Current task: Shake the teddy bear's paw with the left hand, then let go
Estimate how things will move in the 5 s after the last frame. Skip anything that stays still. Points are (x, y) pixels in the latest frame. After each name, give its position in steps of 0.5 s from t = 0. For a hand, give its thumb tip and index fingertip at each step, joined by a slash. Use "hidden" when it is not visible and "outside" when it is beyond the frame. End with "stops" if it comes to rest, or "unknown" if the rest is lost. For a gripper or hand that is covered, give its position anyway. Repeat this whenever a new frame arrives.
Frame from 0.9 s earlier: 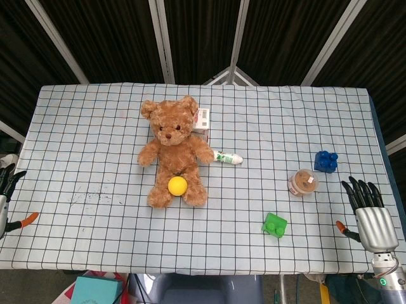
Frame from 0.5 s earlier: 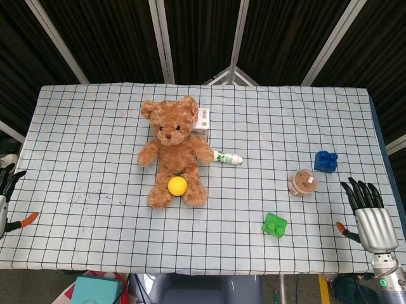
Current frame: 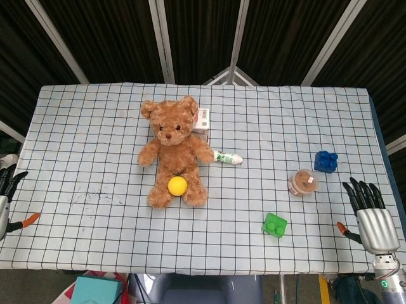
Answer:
left robot hand: (40, 213)/(28, 172) (88, 199)/(79, 157) (124, 180)/(120, 151) (143, 168)/(140, 145) (150, 165)/(145, 146) (154, 165)/(148, 148) (152, 158)/(148, 148) (153, 156)/(148, 146) (152, 156)/(147, 147) (153, 159)/(149, 149) (158, 159)/(153, 148)

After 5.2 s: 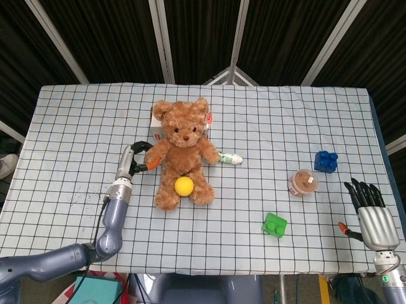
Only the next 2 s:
left robot hand: (159, 158)/(155, 148) (156, 159)/(149, 148) (142, 162)/(129, 139) (99, 173)/(80, 139) (63, 185)/(48, 153)

